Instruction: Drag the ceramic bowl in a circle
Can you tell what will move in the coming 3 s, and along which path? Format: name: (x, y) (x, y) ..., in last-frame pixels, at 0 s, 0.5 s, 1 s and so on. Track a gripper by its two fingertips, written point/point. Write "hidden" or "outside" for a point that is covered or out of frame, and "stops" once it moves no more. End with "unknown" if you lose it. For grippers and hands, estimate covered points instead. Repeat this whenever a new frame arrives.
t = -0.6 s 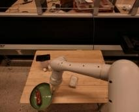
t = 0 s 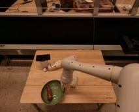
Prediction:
green ceramic bowl: (53, 92) (50, 87) (47, 81) (37, 86) (33, 95) (43, 98) (51, 93)
red-brown wrapped snack bar: (49, 93) (47, 87) (44, 81) (33, 86) (30, 98) (40, 101) (48, 95)
robot's right gripper: (63, 90)/(62, 90) (65, 85)/(64, 85) (60, 80)/(59, 80) (49, 80)/(48, 81) (44, 88)/(43, 88) (54, 93)/(53, 93) (63, 91)/(62, 91)

